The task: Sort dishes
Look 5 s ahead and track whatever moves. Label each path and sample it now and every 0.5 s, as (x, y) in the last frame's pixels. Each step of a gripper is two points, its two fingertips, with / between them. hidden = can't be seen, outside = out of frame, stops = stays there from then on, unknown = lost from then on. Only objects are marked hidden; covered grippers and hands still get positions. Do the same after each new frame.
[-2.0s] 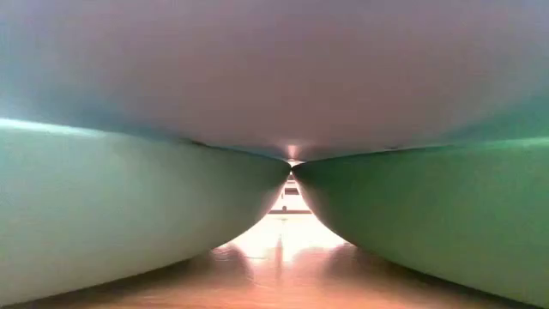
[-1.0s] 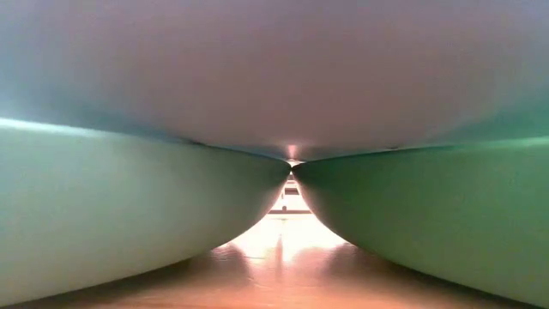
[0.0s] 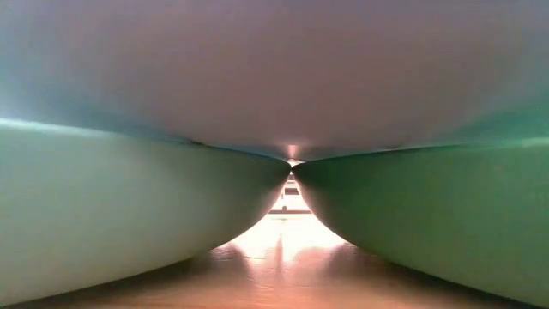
blue plate: (283, 77) (283, 77) (283, 77) (283, 77) (283, 77) (283, 77) (283, 77) (277, 68) (274, 48) (275, 24) (277, 1)
teal plate: (107, 204) (107, 204) (107, 204) (107, 204) (107, 204) (107, 204) (107, 204) (106, 204) (102, 201) (97, 198) (93, 194)

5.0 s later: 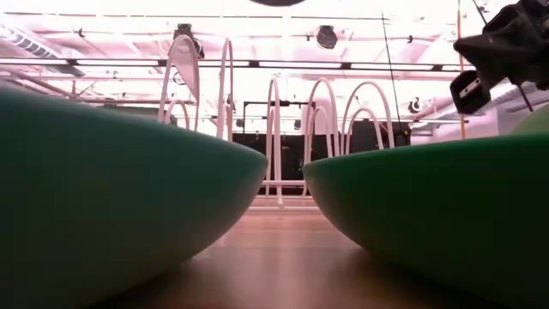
blue plate: (277, 1) hidden (319, 4) (335, 13) (331, 29) (332, 54) (340, 90) (347, 120) stops

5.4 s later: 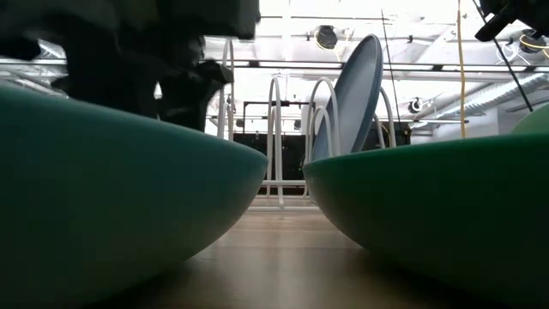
teal plate: (93, 194) (104, 191) (116, 189) (102, 57) (193, 11) hidden (293, 2) (297, 3) (317, 30) (318, 38) (318, 40)
left gripper: (116, 167)/(154, 180) (132, 165)/(155, 175) (148, 163)/(156, 170) outside outside outside outside outside (313, 18)/(317, 13) (315, 30)/(318, 25) (314, 35)/(318, 29)

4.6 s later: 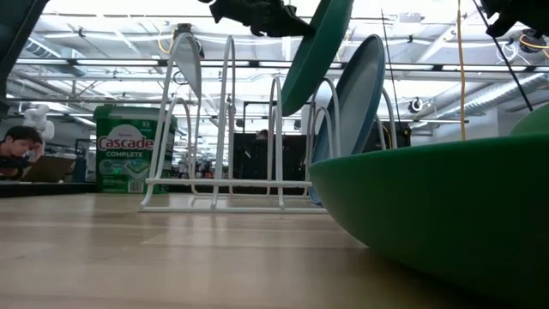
teal plate: (318, 39) (318, 40) (312, 66) (302, 110) (304, 117) stops
left gripper: (315, 33)/(318, 27) (314, 35)/(318, 30) (315, 36)/(316, 31) (316, 36)/(313, 32) (320, 15)/(316, 12) outside outside outside outside outside outside

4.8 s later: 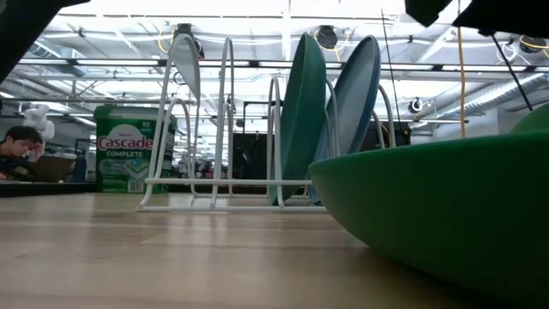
dark green plate: (470, 208) (470, 208) (470, 208) (470, 208) (468, 137) (476, 157) (482, 197) stops
light green plate: (542, 133) (542, 133) (542, 133) (542, 133) hidden (528, 112) (495, 62) (463, 13) hidden hidden hidden

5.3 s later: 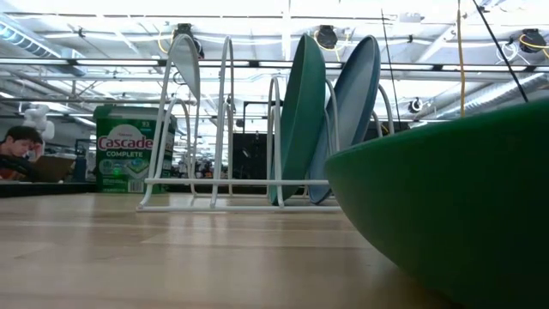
light green plate: hidden hidden hidden (213, 2) hidden (276, 2) (247, 5) (251, 17) (251, 39) (243, 68) (243, 67)

